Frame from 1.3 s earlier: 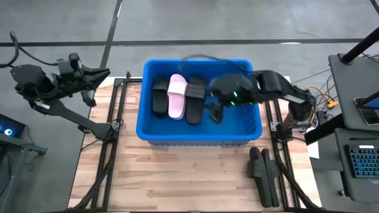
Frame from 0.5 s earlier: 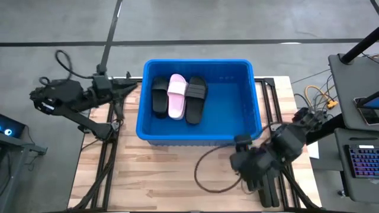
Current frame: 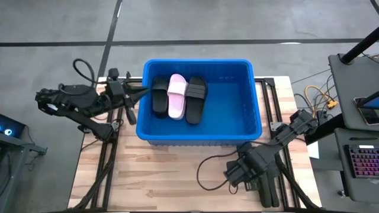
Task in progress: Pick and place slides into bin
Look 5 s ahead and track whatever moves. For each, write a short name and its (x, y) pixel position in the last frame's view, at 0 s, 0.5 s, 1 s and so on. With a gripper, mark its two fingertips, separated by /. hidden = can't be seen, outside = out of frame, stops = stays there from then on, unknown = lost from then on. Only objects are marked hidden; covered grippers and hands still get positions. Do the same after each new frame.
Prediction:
black slide sandal: (259, 177) (259, 177) (259, 177) (258, 177) (256, 176) (256, 175) (254, 176) (245, 177) (231, 174) (225, 158) (221, 138)
robot's right gripper: (248, 176)/(245, 165) (248, 181)/(245, 171) (250, 179)/(245, 170) (255, 178)/(248, 170) (250, 176)/(245, 169) (246, 172)/(246, 171) (244, 174)/(243, 174) (237, 173)/(237, 173) (227, 169)/(227, 169) (218, 163)/(218, 163) (220, 129)/(220, 129)

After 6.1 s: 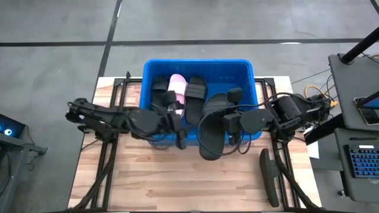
black slide sandal: (214, 126) (214, 126) (214, 125) (214, 120) (213, 114) (212, 112) (213, 110) (218, 101) (219, 94) (211, 91) (208, 92)
robot's left gripper: (197, 105)/(200, 119) (206, 110)/(208, 123) (207, 101)/(210, 113) (211, 107)/(211, 107) (207, 98)/(207, 98) (208, 98)/(208, 98) (209, 99)/(209, 99) (202, 100)/(206, 110) (183, 103)/(189, 116) (162, 86)/(170, 99) (150, 85)/(157, 97)
robot's right gripper: (215, 113)/(215, 113) (215, 114)/(215, 114) (214, 114)/(214, 114) (215, 114)/(215, 114) (220, 106)/(220, 104) (219, 108)/(220, 97) (218, 102)/(218, 101) (223, 89)/(223, 89) (226, 78)/(226, 78) (218, 78)/(218, 78) (215, 76)/(215, 76)

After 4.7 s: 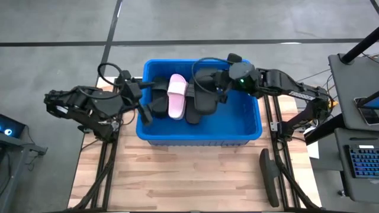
black slide sandal: (206, 91) (210, 92) (214, 95) (218, 96) (217, 96) (215, 97) (216, 100) (216, 102) stops
robot's left gripper: (155, 83)/(162, 96) (148, 87)/(155, 99) (141, 84)/(148, 95) (137, 80)/(146, 91) (135, 78)/(144, 88) (135, 78)/(145, 88) (136, 78)/(146, 89) (137, 79)/(146, 90) (138, 81)/(147, 91) (140, 81)/(149, 91) (148, 83)/(157, 93)
robot's right gripper: (212, 75)/(212, 75) (216, 78)/(216, 78) (221, 82)/(221, 82) (219, 82)/(219, 82) (219, 83)/(219, 83) (217, 87)/(217, 87) (218, 90)/(219, 87) (219, 95)/(222, 88) (222, 95)/(226, 88) (215, 114)/(217, 108) (241, 130)/(244, 122)

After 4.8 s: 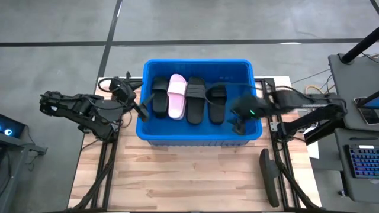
robot's left gripper: (145, 83)/(154, 93) (156, 87)/(166, 97) (163, 91)/(172, 101) (162, 91)/(172, 101) (163, 91)/(173, 100) (168, 95)/(176, 106) (168, 95)/(176, 106) (168, 95)/(177, 106) (171, 98)/(179, 108) stops
robot's right gripper: (226, 120)/(229, 111) (256, 148)/(257, 140) (275, 173)/(274, 163) (276, 177)/(276, 167) (269, 170)/(270, 160) (268, 173)/(271, 163) (272, 174)/(275, 164) (271, 176)/(274, 166) (275, 180)/(277, 170) (280, 177)/(282, 168) (278, 172)/(281, 165)

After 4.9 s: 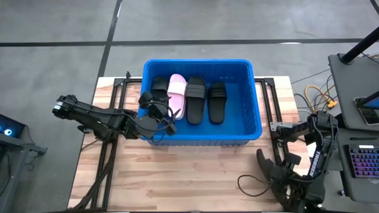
black slide sandal: (272, 178) (272, 180) (261, 170) (250, 148) (242, 133) (237, 125) (233, 121) (228, 114) (226, 112) (221, 109) (214, 106)
robot's left gripper: (172, 97)/(180, 108) (172, 97)/(180, 108) (173, 95)/(182, 106) (188, 107)/(192, 120) (202, 109)/(198, 121) (216, 104)/(214, 116) (215, 104)/(215, 106) (217, 100)/(215, 113) (216, 106)/(214, 112) (209, 101)/(208, 102) (199, 98)/(199, 100)
robot's right gripper: (278, 173)/(281, 164) (279, 173)/(279, 172) (263, 163)/(263, 163) (253, 137)/(253, 137) (246, 119)/(246, 119) (241, 115)/(241, 115) (237, 109)/(238, 109) (236, 107)/(236, 107) (236, 105)/(236, 105) (233, 97)/(233, 97) (235, 94)/(238, 88)

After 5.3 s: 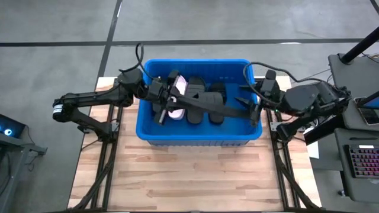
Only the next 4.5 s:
black slide sandal: (210, 106) (200, 130) (201, 131) (203, 130) (210, 120) (219, 106) (222, 97) (218, 96) stops
robot's left gripper: (191, 102)/(191, 104) (174, 121)/(173, 122) (175, 123)/(174, 125) (177, 125)/(174, 128) (187, 97)/(179, 110) (172, 86)/(165, 101) (149, 85)/(141, 102) (147, 88)/(140, 105) stops
robot's right gripper: (236, 97)/(240, 88) (233, 117)/(232, 106) (210, 117)/(209, 105) (203, 120)/(202, 116) (213, 102)/(213, 102) (225, 85)/(225, 85) (224, 85)/(224, 85) (220, 83)/(220, 83) stops

